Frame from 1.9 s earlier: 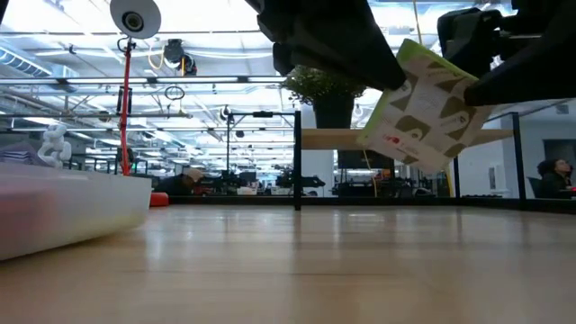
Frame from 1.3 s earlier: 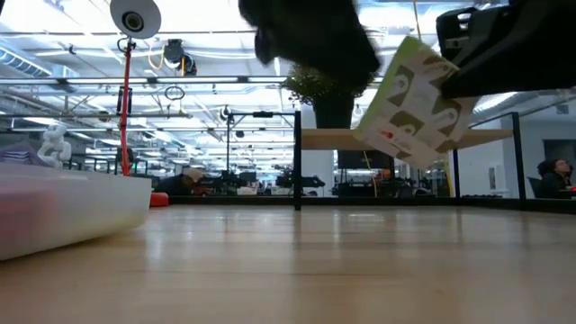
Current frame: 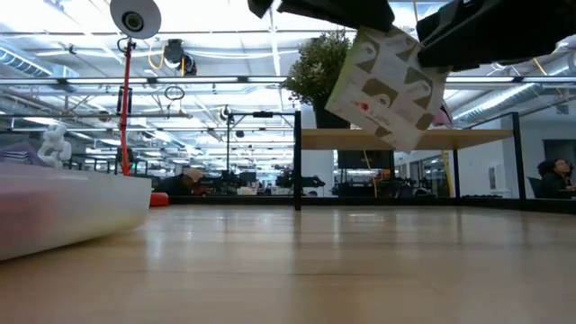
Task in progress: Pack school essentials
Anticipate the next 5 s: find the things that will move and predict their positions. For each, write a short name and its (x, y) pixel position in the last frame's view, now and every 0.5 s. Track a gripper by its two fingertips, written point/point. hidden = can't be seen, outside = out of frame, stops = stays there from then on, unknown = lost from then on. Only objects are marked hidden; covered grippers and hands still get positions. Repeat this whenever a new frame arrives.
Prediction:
patterned packet with green edges: (389, 86) (231, 27) (73, 12) (0, 90) (0, 126) (0, 173) stops
robot's left gripper: (389, 24)/(392, 23) outside outside outside outside outside outside outside (258, 24)/(258, 24) (262, 46)/(262, 46) (225, 48)/(225, 48)
robot's right gripper: (416, 60)/(405, 64) (465, 38)/(416, 53) (468, 9)/(420, 43) (483, 1)/(428, 39) (483, 0)/(428, 39) (483, 1)/(428, 40) (482, 3)/(428, 39) outside/(439, 7) (451, 20)/(450, 20) (459, 70)/(459, 70) (470, 80)/(470, 80)

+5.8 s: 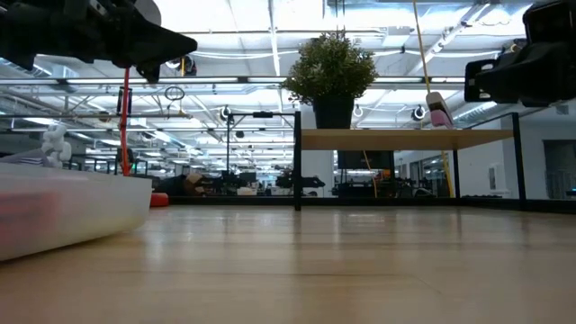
robot's left gripper: (197, 44)/(197, 43) (196, 41)/(196, 40) (195, 35)/(195, 34) (190, 36)/(190, 36) (165, 64)/(165, 63) (151, 52)/(151, 52) (140, 63)/(140, 62) (137, 78)/(136, 78) stops
robot's right gripper: (480, 73)/(480, 73) (485, 52)/(485, 52) (453, 83)/(453, 83) stops

